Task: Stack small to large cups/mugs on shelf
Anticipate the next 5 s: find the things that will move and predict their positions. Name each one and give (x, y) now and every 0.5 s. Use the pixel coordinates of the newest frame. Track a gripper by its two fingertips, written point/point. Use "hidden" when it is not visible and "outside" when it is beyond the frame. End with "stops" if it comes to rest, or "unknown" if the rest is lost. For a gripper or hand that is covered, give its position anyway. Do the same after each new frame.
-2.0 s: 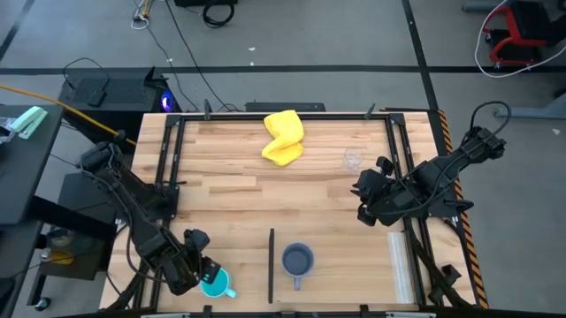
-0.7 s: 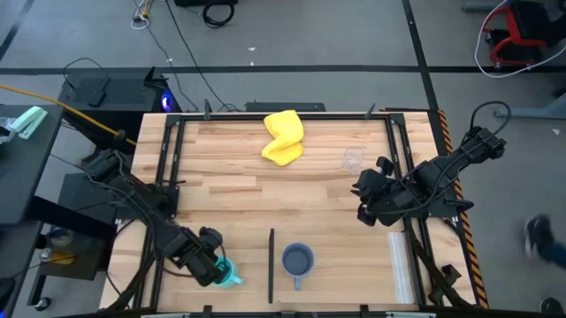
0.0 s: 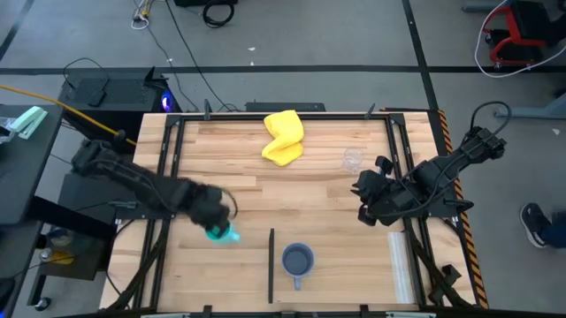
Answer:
turquoise mug: (221, 231) (245, 186) (267, 167) (274, 170) (281, 175) (287, 181) stops
robot's left gripper: (210, 221)/(210, 222) (232, 170)/(233, 171) (267, 154)/(267, 154) (272, 155)/(272, 156) (283, 168)/(283, 169) (292, 168)/(292, 168) (284, 169)/(284, 169) (284, 170)/(284, 171) (284, 170)/(285, 173) (275, 164)/(277, 168) (272, 160)/(274, 165)
robot's right gripper: (351, 191)/(353, 187) (349, 179)/(351, 174) (352, 161)/(355, 158) (354, 159)/(356, 155) (350, 165)/(352, 161) (351, 175)/(353, 171) (346, 174)/(347, 170) (346, 174)/(347, 170) (346, 174)/(347, 170) (343, 173)/(344, 169) (335, 176)/(336, 173)

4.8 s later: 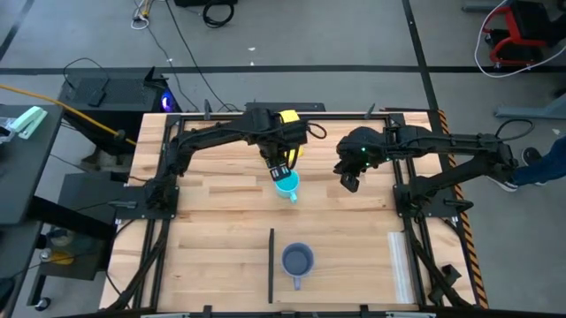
robot's left gripper: (274, 157)/(276, 162) (254, 155)/(256, 159) (220, 155)/(223, 159) (223, 168)/(225, 171) (234, 177)/(236, 179) (242, 173)/(244, 175) (252, 180)/(253, 182) stops
robot's right gripper: (333, 173)/(335, 169) (341, 184)/(342, 181) (327, 171)/(328, 168) (304, 161)/(305, 158) (299, 164)/(301, 161) (297, 175)/(299, 172) (297, 174)/(298, 171) (295, 175)/(296, 172) (293, 175)/(294, 172) (292, 173)/(293, 171) (293, 169)/(293, 169)

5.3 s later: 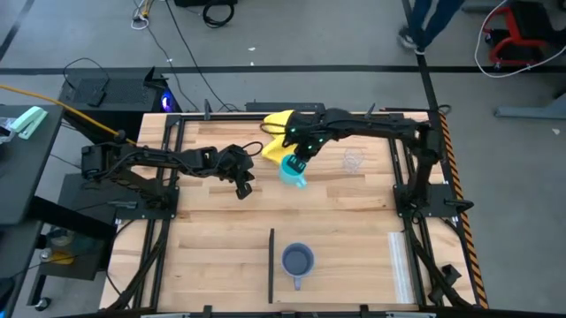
turquoise mug: (292, 170) (325, 154) (336, 193) (345, 239) (347, 256) (345, 257) (343, 261) (341, 264) (343, 265) stops
robot's right gripper: (297, 158)/(297, 158) (334, 143)/(335, 143) (350, 182)/(351, 182) (363, 230)/(364, 230) (363, 244)/(363, 244) (362, 244)/(362, 244) (360, 248)/(360, 247) (357, 252)/(357, 252) (354, 254)/(359, 250) (352, 250)/(357, 245) (369, 251)/(373, 246)

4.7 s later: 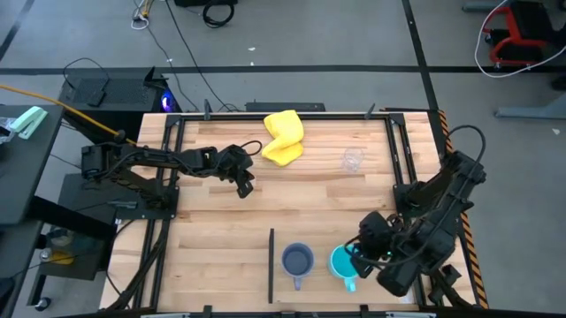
robot's right gripper: (355, 246)/(360, 241) (381, 263)/(383, 259) (374, 283)/(374, 282) (359, 282)/(359, 282) (357, 288)/(357, 288) (352, 289)/(352, 289) (356, 290)/(356, 289) (375, 265)/(376, 264) (368, 207)/(369, 207) (388, 152)/(389, 151) (381, 145)/(387, 143)

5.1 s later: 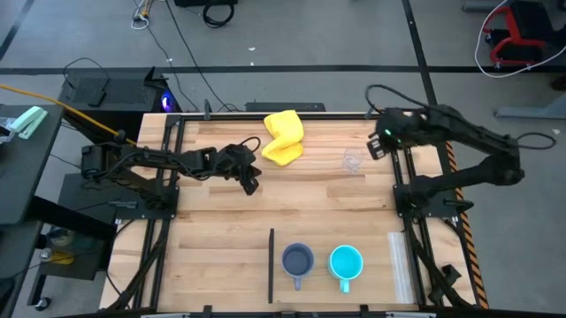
clear plastic cup: (353, 160) (353, 160) (353, 160) (353, 160) (352, 161) (352, 160) (355, 159) (361, 169) (367, 180) (372, 205) (381, 229)
robot's right gripper: (380, 143)/(386, 140) (373, 144)/(377, 141) (365, 151)/(370, 149) (361, 153)/(365, 151) (358, 156)/(362, 154) (360, 153)/(360, 153) (361, 152)/(361, 152) (387, 150)/(387, 150) (383, 171)/(383, 171) (386, 198)/(386, 198) (400, 221)/(400, 221)

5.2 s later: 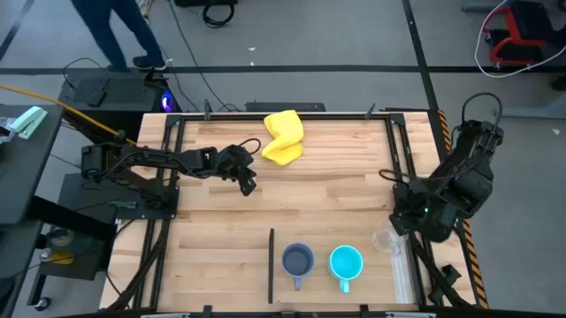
clear plastic cup: (386, 238) (382, 254) (379, 265) (380, 267) (381, 267) (381, 267) stops
robot's right gripper: (406, 228)/(406, 228) (403, 245)/(403, 245) (401, 256)/(401, 256) (401, 256)/(401, 256) (402, 257)/(402, 257) (402, 258)/(403, 258) (404, 260)/(406, 259) (403, 260)/(406, 258) (401, 259)/(404, 257) (403, 261)/(406, 258) (397, 258)/(400, 256)

